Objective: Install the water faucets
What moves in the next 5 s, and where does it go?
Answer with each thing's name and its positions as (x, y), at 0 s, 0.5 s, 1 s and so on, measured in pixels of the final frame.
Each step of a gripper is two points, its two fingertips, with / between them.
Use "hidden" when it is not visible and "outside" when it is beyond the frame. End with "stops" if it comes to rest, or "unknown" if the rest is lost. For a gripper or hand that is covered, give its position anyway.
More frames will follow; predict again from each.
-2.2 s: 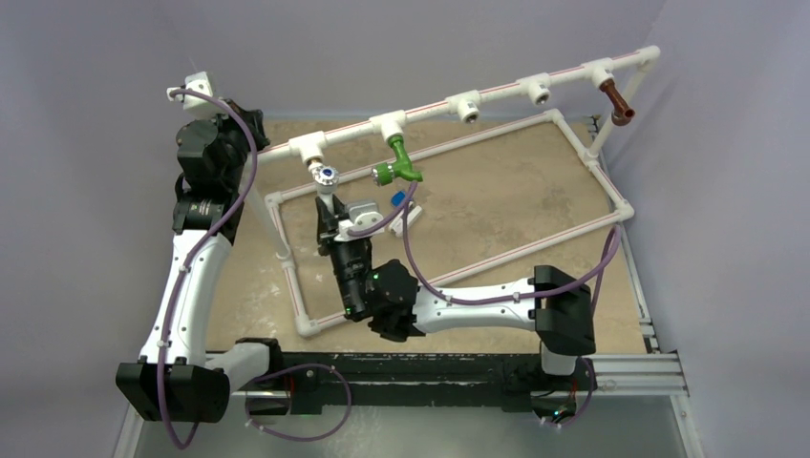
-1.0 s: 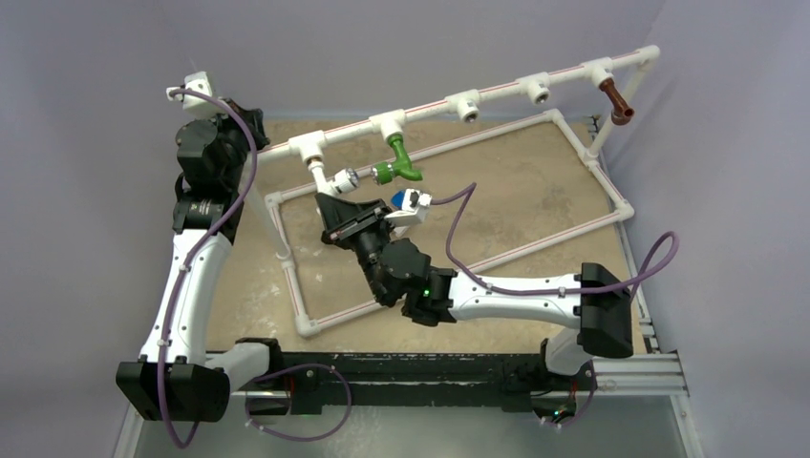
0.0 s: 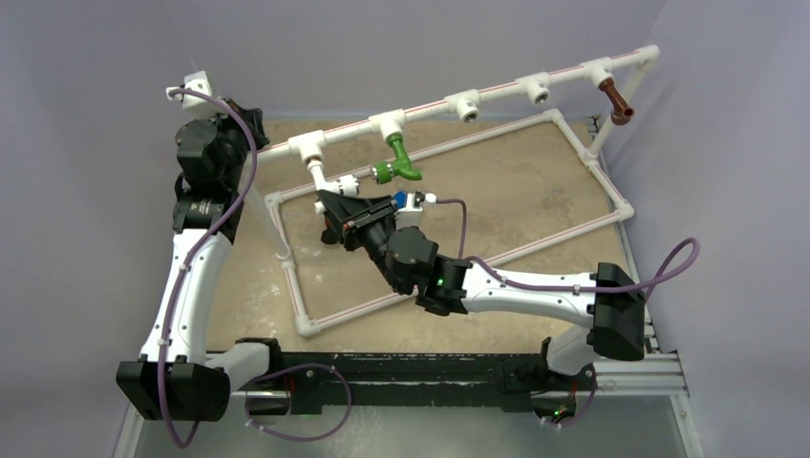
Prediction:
robot's right gripper: (323, 190)/(323, 195) (323, 189)/(323, 195) (328, 181)/(328, 193) (334, 175)/(337, 195) (362, 211)/(371, 218) (372, 229)/(397, 202) (351, 246)/(373, 201) (331, 227)/(337, 202) (324, 201)/(328, 182) (325, 193)/(326, 188) (323, 191)/(328, 185)

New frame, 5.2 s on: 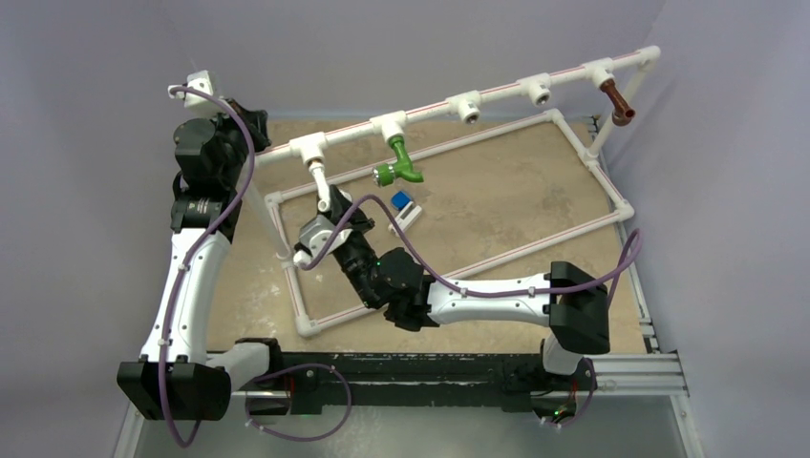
robot's left gripper: (267, 117)/(269, 117) (267, 117)/(269, 117) (270, 121)/(272, 120) (267, 123)/(269, 123) (263, 122)/(265, 122) (263, 126)/(265, 125) (266, 125)/(268, 124) (292, 127)/(294, 127) stops
robot's right gripper: (321, 192)/(328, 186) (315, 195)/(325, 192) (325, 195)/(334, 195) (329, 191)/(332, 194) (327, 187)/(328, 192) (325, 183)/(333, 199) (343, 203)/(364, 211) (358, 225)/(395, 201) (366, 235)/(383, 200) (352, 220)/(346, 200) (338, 213)/(323, 197)

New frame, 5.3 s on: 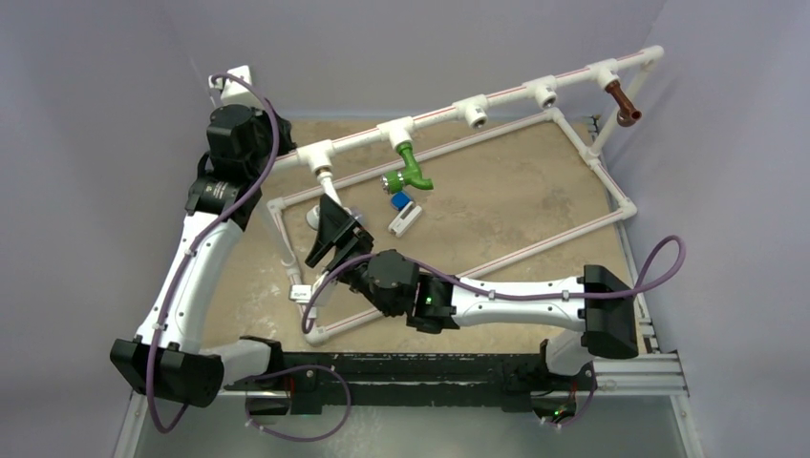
robot's right gripper: (334, 210)/(321, 198) (329, 200)/(326, 196) (321, 197)/(328, 190) (322, 196)/(332, 194) (326, 197)/(327, 200) (335, 194)/(331, 206) (348, 207)/(352, 214) (348, 233)/(378, 207) (356, 231)/(378, 195) (340, 218)/(344, 194) (331, 202)/(334, 186)

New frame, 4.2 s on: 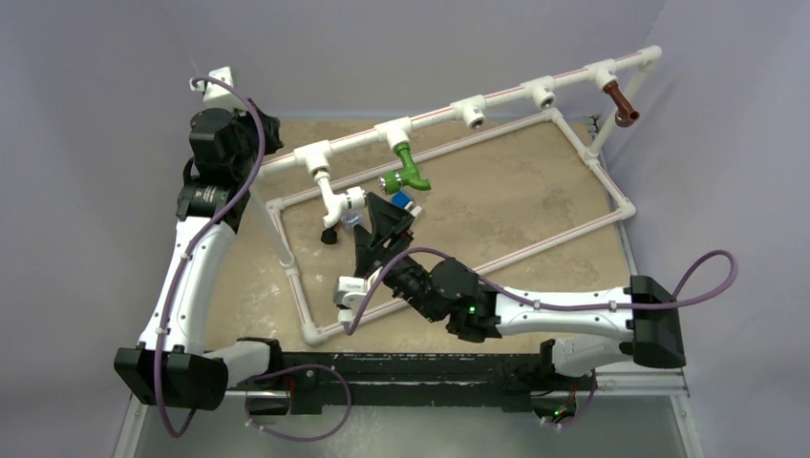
white faucet with blue-capped knob: (338, 200) (338, 200) (338, 200) (333, 202) (325, 203) (321, 204) (320, 204) (322, 206) stops
robot's right gripper: (354, 225)/(365, 196) (336, 208)/(340, 185) (332, 195)/(333, 190) (328, 194)/(336, 188) (316, 195)/(325, 194) (319, 190)/(318, 195) (336, 185)/(324, 199) (345, 196)/(337, 207) (353, 219)/(364, 222) (337, 253)/(364, 224) (348, 261)/(367, 216)

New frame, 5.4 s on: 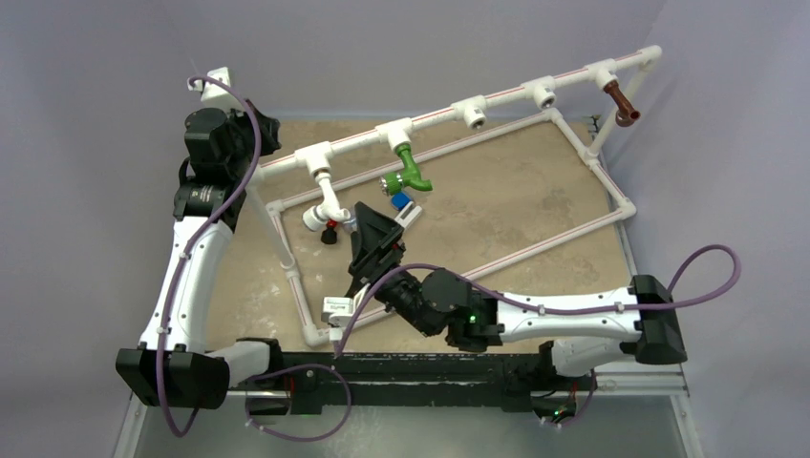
white faucet with blue-capped knob: (325, 209) (325, 209) (325, 209) (322, 206) (331, 203) (341, 200) (342, 203) (340, 206) stops
robot's right gripper: (351, 232)/(354, 206) (333, 218)/(322, 201) (325, 204)/(317, 194) (325, 197)/(324, 191) (321, 199)/(332, 193) (326, 201)/(331, 202) (328, 199)/(327, 203) (329, 201)/(323, 214) (337, 229)/(345, 229) (343, 267)/(369, 236) (351, 255)/(375, 221)

